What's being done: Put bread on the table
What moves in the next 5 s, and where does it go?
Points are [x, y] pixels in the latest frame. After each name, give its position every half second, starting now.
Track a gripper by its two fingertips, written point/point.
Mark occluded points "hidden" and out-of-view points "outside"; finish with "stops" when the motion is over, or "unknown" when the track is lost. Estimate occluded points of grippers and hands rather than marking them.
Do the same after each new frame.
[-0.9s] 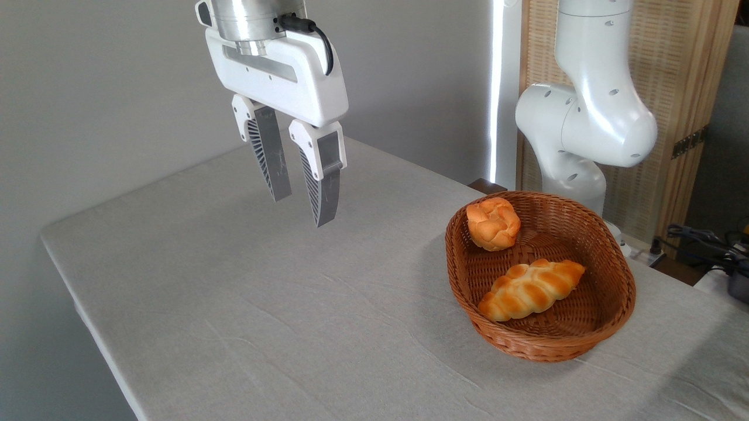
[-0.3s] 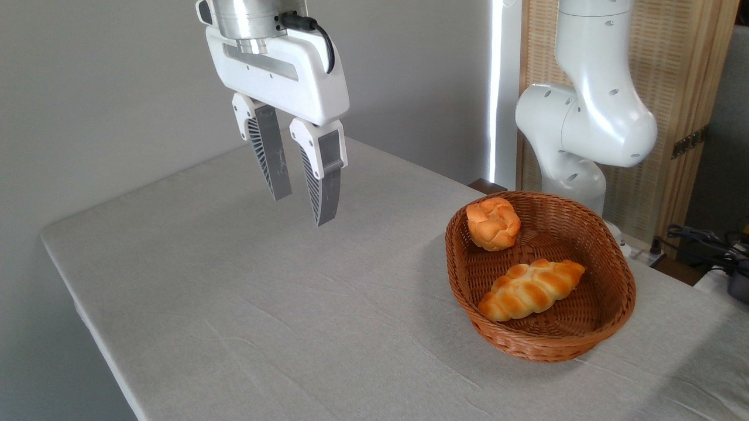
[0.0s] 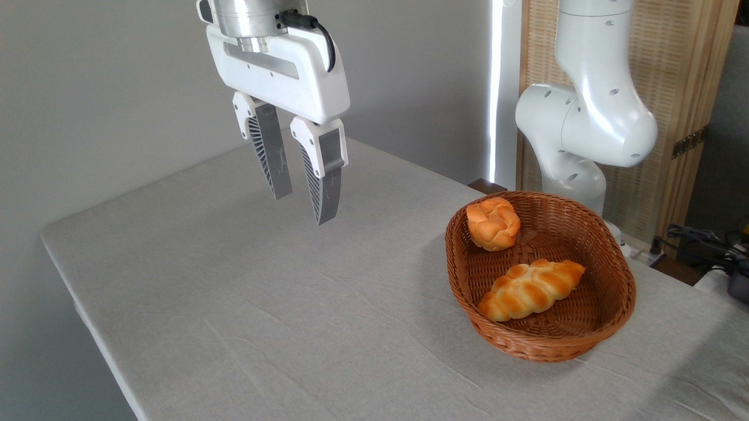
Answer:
long braided bread loaf: [530, 289] [530, 289] [530, 291] [533, 290] [532, 290] [532, 291] [537, 293] [528, 265] [406, 229] [287, 243] [260, 262]
white gripper with gray fingers: [282, 196]/[325, 222] [408, 193]/[451, 222] [500, 262]/[542, 296] [503, 269]/[544, 302] [502, 270]/[543, 304] [510, 274]/[552, 308] [520, 281]/[552, 309] [510, 252]/[533, 273] [389, 218]/[407, 235] [272, 233]/[286, 249] [245, 250]/[262, 270]

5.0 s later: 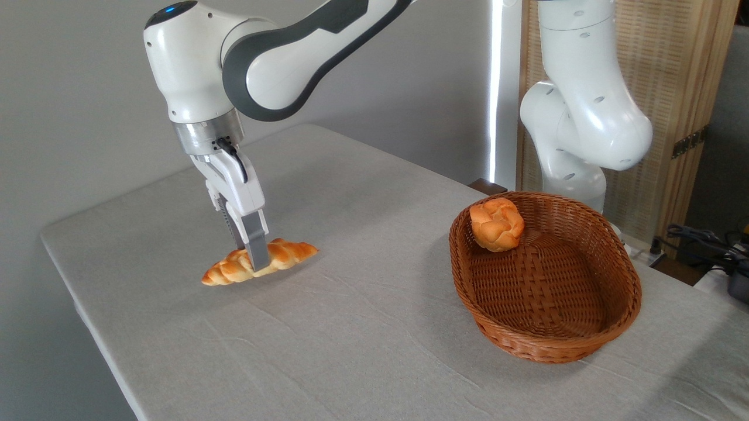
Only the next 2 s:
long braided bread loaf: [260, 262] [258, 276] stops
white gripper with gray fingers: [245, 250]/[262, 270] [234, 230]/[259, 254] [270, 182]/[307, 206] [278, 174]/[318, 200] [276, 176]/[315, 201]

